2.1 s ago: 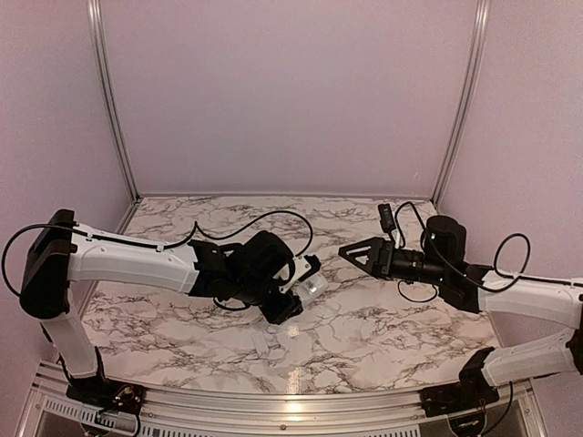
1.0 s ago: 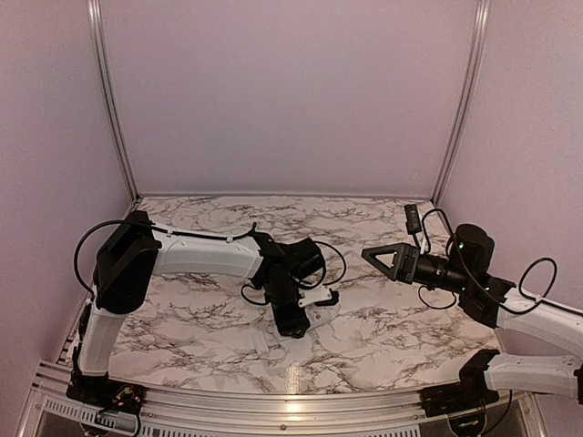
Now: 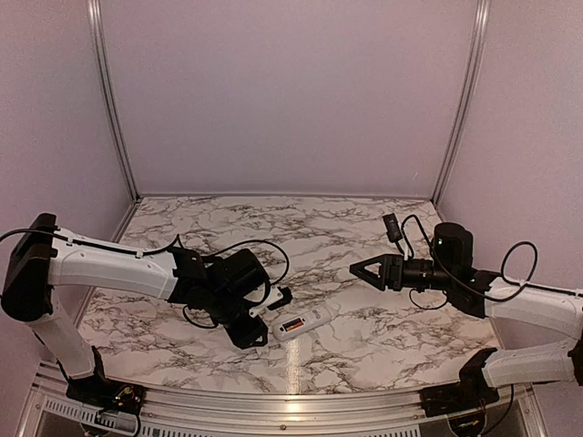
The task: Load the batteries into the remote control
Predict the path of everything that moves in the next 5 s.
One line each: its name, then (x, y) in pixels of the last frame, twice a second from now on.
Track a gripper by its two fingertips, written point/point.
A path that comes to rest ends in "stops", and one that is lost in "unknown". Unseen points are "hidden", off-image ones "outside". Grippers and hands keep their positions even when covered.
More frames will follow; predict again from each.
white battery cover: (261, 343) (261, 343) hidden hidden (267, 324) (265, 302) (268, 286) (273, 276) stops
robot's left gripper: (257, 332)/(265, 344) (263, 345)/(269, 353) (265, 350)/(268, 354) (270, 347)/(270, 348) (266, 323)/(266, 323) (263, 300)/(263, 301) (269, 285)/(269, 285) (270, 271)/(270, 271) (275, 276)/(274, 276) stops
robot's right gripper: (351, 268)/(359, 267) (351, 268)/(359, 267) (350, 270)/(358, 268) (329, 271)/(339, 272) (315, 289)/(324, 290) (311, 305)/(318, 306) (314, 299)/(321, 295) (304, 292)/(307, 260) (271, 298)/(279, 259) (270, 291)/(280, 260) (271, 287)/(276, 270)

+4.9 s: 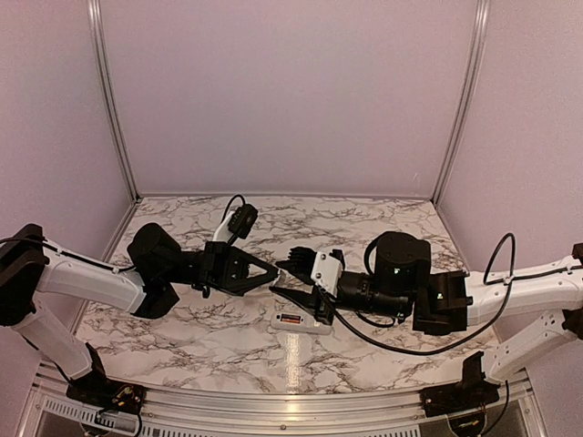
white battery cover: (277, 277) (276, 275) (268, 299) (280, 314) (285, 319) stops
robot's left gripper: (278, 274)/(277, 274) (275, 271)/(263, 263) (210, 235)/(221, 224) (198, 272)/(218, 263) (202, 277)/(221, 268) (204, 279)/(223, 270) (204, 280)/(224, 271) (206, 281)/(225, 273) stops
robot's right gripper: (271, 288)/(277, 267) (273, 288)/(278, 273) (265, 305)/(268, 294) (273, 320)/(274, 311) (281, 325)/(283, 317) (283, 318)/(285, 310) (286, 319)/(288, 310) (287, 319)/(289, 311) (289, 320)/(291, 311) (289, 323)/(292, 310) (293, 321)/(296, 310)

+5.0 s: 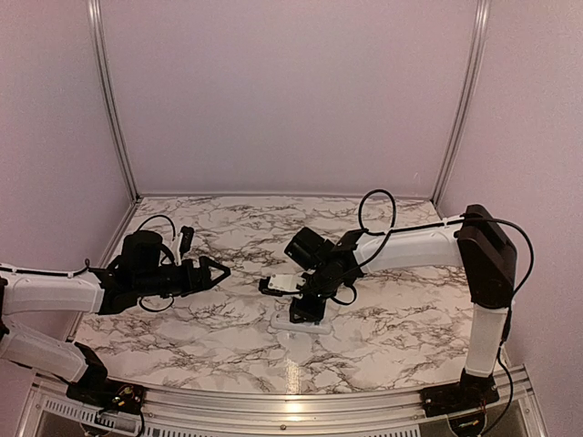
robot's left gripper: (209, 279)/(229, 271) (217, 282)/(239, 278) (244, 297)/(261, 297) (259, 303)/(273, 303) (268, 305)/(281, 305) (269, 310)/(280, 311) (269, 310)/(279, 312) (268, 310)/(279, 312) (267, 313)/(279, 316) (267, 313)/(275, 315) (261, 307)/(270, 308)
robot's right gripper: (293, 321)/(296, 310) (294, 304)/(299, 291) (295, 299)/(299, 294) (290, 309)/(293, 306) (291, 317)/(294, 314) stops

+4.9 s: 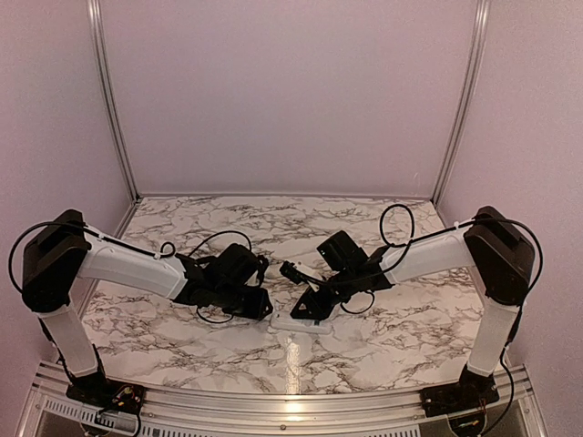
white remote control: (301, 322) (301, 322) (301, 322) (301, 322) (301, 322) (301, 322) (301, 322) (301, 322) (300, 309) (298, 284) (296, 259)
robot's left gripper: (263, 309)/(271, 310) (265, 305)/(278, 306) (265, 310)/(278, 312) (261, 308)/(275, 310) (246, 271)/(277, 283) (290, 284)/(304, 312) (308, 305)/(312, 332) (308, 316)/(309, 332) (304, 316)/(306, 331) (305, 243)/(306, 262) (303, 242)/(301, 261)
robot's right gripper: (293, 316)/(295, 314) (293, 316)/(295, 314) (293, 316)/(295, 314) (293, 316)/(295, 314) (292, 303)/(300, 292) (344, 247)/(365, 234) (365, 232)/(385, 220) (365, 234)/(384, 220) (364, 237)/(380, 222) (360, 233)/(365, 212) (329, 245)/(319, 212)

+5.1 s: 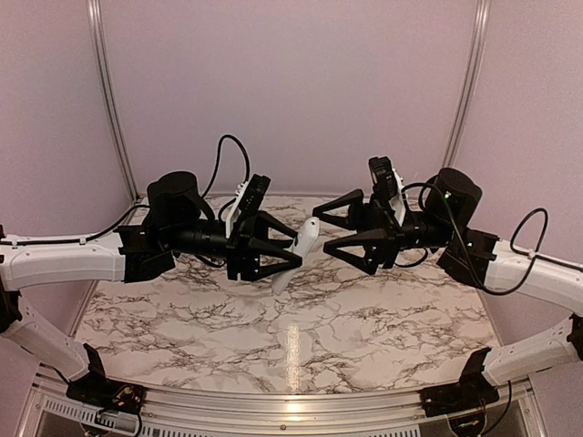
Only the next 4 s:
white remote control: (296, 255) (296, 252) (295, 249) (298, 255) (303, 268) (308, 280) (308, 287) stops
robot's left gripper: (303, 241)/(301, 261) (303, 236)/(301, 255) (302, 232)/(301, 251) (286, 220)/(293, 253) (223, 210)/(251, 219) (203, 225)/(232, 228) (201, 233)/(231, 236) (203, 237)/(233, 240) (213, 207)/(244, 205)
robot's right gripper: (324, 247)/(315, 214) (307, 247)/(300, 219) (300, 241)/(296, 223) (299, 231)/(297, 215) (291, 248)/(300, 241) (293, 274)/(303, 265) (290, 284)/(300, 275) (281, 291)/(302, 273) (307, 238)/(331, 226)

